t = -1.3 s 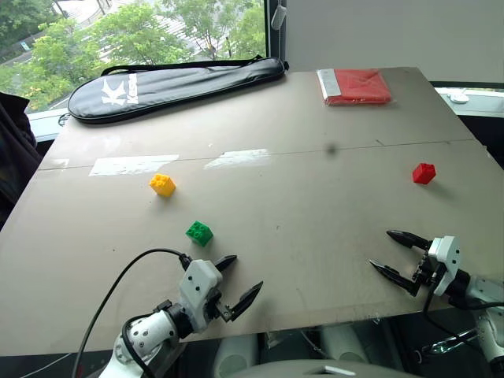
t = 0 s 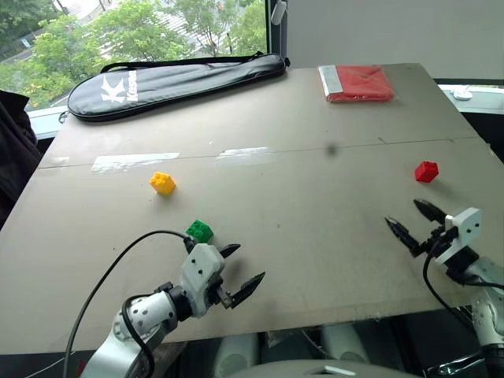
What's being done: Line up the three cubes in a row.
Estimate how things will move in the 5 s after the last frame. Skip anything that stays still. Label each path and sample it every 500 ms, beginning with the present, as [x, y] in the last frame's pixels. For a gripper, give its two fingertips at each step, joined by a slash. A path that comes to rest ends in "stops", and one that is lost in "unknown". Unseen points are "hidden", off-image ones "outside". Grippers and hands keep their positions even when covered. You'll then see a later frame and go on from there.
red cube: [426, 172] [427, 171] [425, 170] [371, 194] [349, 203] [354, 202] stops
green cube: [199, 232] hidden hidden hidden hidden hidden [199, 233] [200, 231] [200, 234] [257, 221] [314, 207]
left gripper: [241, 245]/[265, 272] [263, 219]/[283, 253] [279, 202]/[296, 241] [275, 208]/[291, 247] [272, 211]/[286, 250] [251, 207]/[271, 240] [208, 209]/[239, 231] [180, 218]/[213, 234] [191, 232]/[214, 235] [254, 218]/[267, 227] [317, 204]/[320, 218]
right gripper: [384, 217]/[413, 199] [407, 182]/[434, 175] [414, 168]/[433, 165] [359, 192]/[380, 188] [335, 200]/[359, 197] [340, 208]/[368, 200] [339, 237]/[365, 216] [331, 277]/[344, 239] [331, 274]/[346, 235] [345, 264]/[365, 230] [359, 254]/[384, 225]

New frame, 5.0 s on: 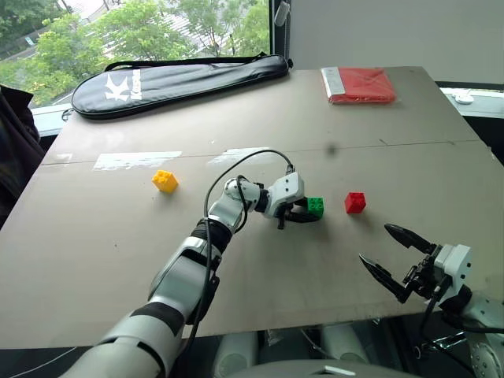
yellow cube: [165, 181] [167, 180] [168, 181] [159, 186] [160, 184] [164, 182] [167, 179] [224, 194] [276, 207] [289, 209] [283, 208]
left gripper: [317, 204]/[320, 218] [320, 202]/[324, 216] [319, 196]/[325, 220] [292, 197]/[300, 227] [196, 195]/[222, 211] [142, 185]/[179, 189] [157, 174]/[183, 178] [228, 189]/[239, 199] [287, 203]/[288, 218] [301, 204]/[301, 226] [285, 197]/[286, 227]
right gripper: [359, 254]/[384, 225] [360, 255]/[386, 226] [361, 254]/[387, 226] [355, 252]/[380, 221] [341, 250]/[359, 214] [328, 253]/[345, 214] [327, 255]/[344, 216] [335, 258]/[353, 220] [342, 261]/[362, 225] [344, 262]/[366, 227] [345, 262]/[366, 226]

